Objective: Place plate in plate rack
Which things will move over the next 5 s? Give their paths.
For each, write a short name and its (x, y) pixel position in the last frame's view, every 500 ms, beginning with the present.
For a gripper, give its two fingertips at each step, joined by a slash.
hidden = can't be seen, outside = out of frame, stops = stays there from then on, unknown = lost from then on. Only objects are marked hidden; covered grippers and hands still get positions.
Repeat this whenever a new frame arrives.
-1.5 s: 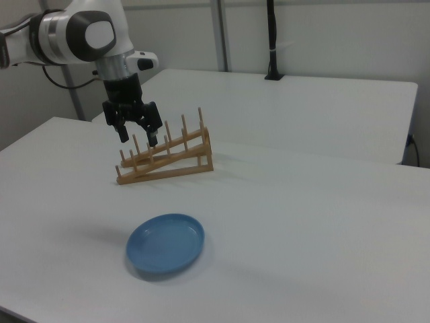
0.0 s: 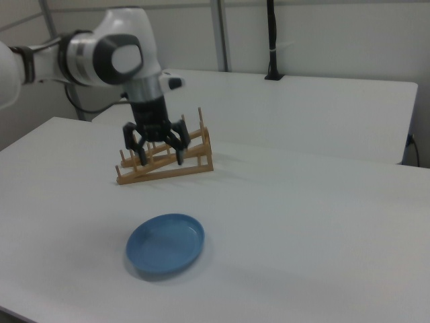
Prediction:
blue plate: (165, 244) (165, 244) (165, 244) (165, 244) (165, 233) (164, 215) (163, 163) (167, 121) (181, 107) (195, 94) (197, 99)
gripper: (179, 163)/(145, 164) (208, 198)/(177, 200) (211, 232)/(186, 234) (211, 240)/(194, 242) (206, 238)/(203, 239) (199, 212)/(198, 212) (194, 156)/(193, 156) (186, 104)/(185, 104) (203, 87)/(202, 87) (202, 91)/(202, 91) (198, 101)/(197, 101)

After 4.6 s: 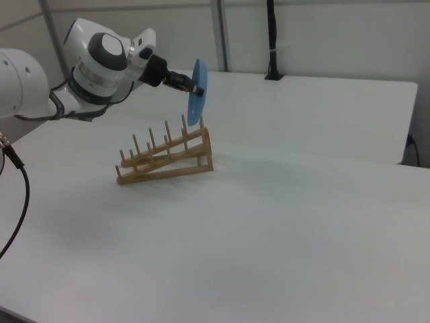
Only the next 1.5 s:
blue plate: (198, 92) (196, 100) (195, 109) (194, 117)
gripper: (201, 92)/(200, 92) (198, 103)/(197, 103) (202, 103)/(191, 103) (185, 92)/(169, 86)

